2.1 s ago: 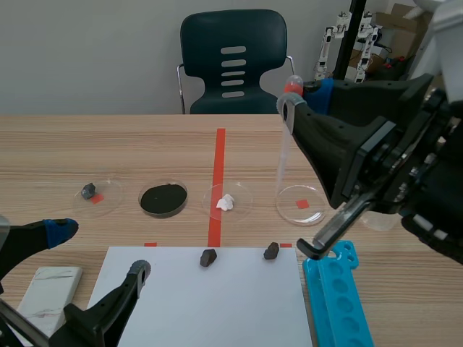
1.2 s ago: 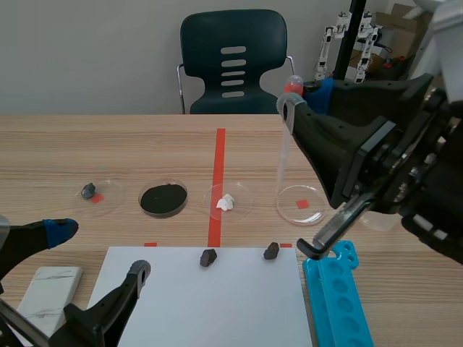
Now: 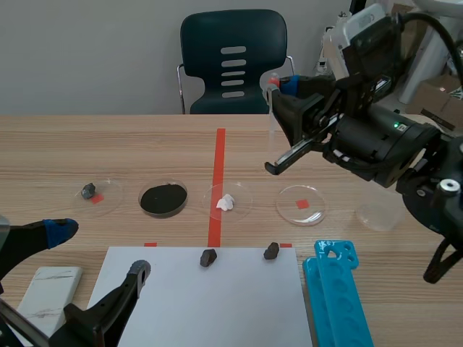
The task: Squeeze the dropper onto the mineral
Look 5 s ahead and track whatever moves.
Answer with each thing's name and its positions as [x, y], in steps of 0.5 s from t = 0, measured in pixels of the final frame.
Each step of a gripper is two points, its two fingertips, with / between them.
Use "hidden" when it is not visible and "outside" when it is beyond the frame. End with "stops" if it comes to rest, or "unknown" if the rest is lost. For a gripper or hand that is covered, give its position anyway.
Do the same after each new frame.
clear plastic dropper with red band: [272, 112] [244, 125] [228, 139] [227, 147] [227, 149] [227, 148] [227, 147] [231, 142] stops
robot's right gripper: [272, 89]/[280, 85] [242, 101]/[248, 97] [223, 117]/[229, 114] [226, 130]/[232, 127] [226, 127]/[232, 124] [227, 127]/[231, 124] [228, 124]/[230, 123] [233, 120]/[235, 120] stops

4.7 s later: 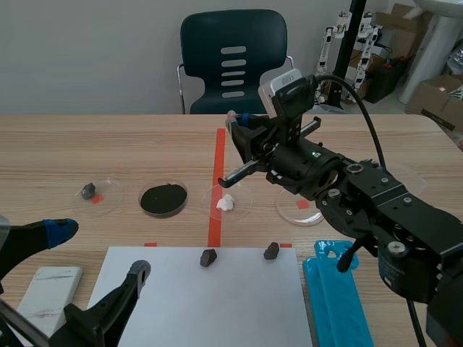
clear plastic dropper with red band: [231, 142] [231, 142] [224, 126] [229, 124] [234, 124] [249, 146] stops
robot's right gripper: [233, 120]/[234, 119] [233, 120]/[234, 119] [228, 112]/[230, 112] [206, 77]/[208, 76] [233, 70]/[236, 69] [252, 100]/[254, 99] stops

